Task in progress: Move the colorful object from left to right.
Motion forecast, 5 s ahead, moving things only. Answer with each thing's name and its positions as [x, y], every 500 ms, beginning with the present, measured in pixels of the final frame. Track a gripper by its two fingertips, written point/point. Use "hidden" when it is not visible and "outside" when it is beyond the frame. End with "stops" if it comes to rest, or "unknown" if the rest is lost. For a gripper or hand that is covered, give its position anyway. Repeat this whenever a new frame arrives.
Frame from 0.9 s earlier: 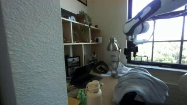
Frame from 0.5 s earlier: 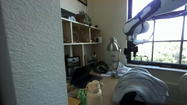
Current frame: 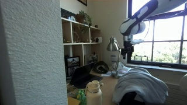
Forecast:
gripper: [130, 57]/[125, 59] [112, 60]/[109, 63] [102, 69]/[101, 72] [96, 80]/[98, 84] [93, 87]/[95, 91] [91, 87]/[93, 92] [91, 88]/[92, 92] [90, 90]/[92, 95] [89, 90]/[90, 95] [89, 91]/[90, 95] [89, 92]/[89, 95]

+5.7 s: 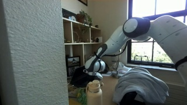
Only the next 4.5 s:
multicolored braided rope: hidden hidden [86, 87] [87, 77] [94, 69] [104, 67] [111, 71] [113, 74] [113, 77] [113, 79]
gripper: [89, 92]/[89, 93] [86, 88]/[86, 88] [87, 83]/[87, 83] [87, 73]/[87, 73] [94, 63]/[94, 63] [106, 62]/[106, 62] [111, 64]/[111, 64] [115, 67]/[114, 68] [116, 67]/[114, 69] [114, 63]/[111, 67]

